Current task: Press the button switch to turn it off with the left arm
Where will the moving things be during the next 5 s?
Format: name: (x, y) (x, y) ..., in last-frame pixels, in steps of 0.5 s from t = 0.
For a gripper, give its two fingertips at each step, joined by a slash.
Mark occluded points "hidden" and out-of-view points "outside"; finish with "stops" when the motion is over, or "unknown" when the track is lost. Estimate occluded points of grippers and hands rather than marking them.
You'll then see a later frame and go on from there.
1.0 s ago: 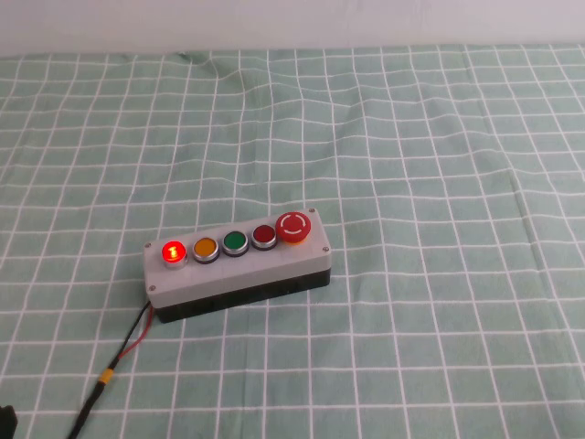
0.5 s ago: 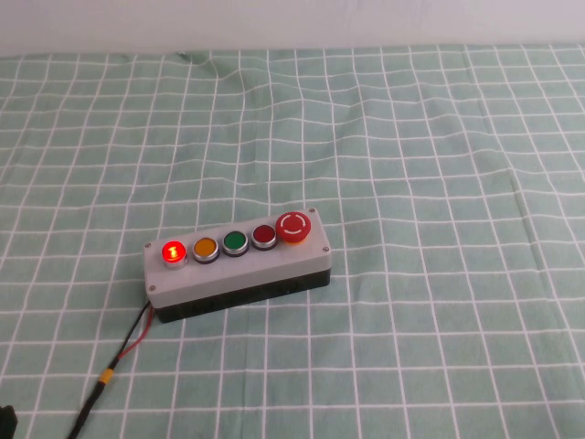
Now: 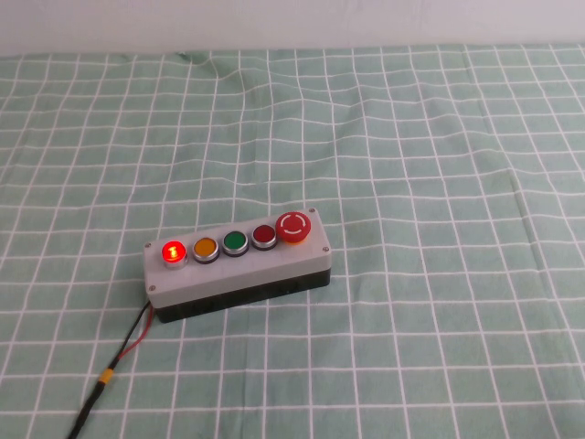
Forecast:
robot's left gripper: outside outside outside outside outside (39, 109)/(39, 109) (147, 205)/(147, 205) (166, 233)/(166, 233) (171, 235)/(171, 235) (85, 56)/(85, 56) outside

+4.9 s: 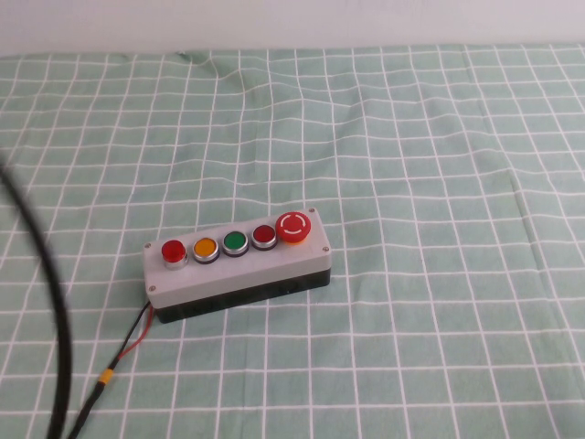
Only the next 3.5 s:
robot's left gripper: outside outside outside outside outside outside outside (11, 420)/(11, 420)

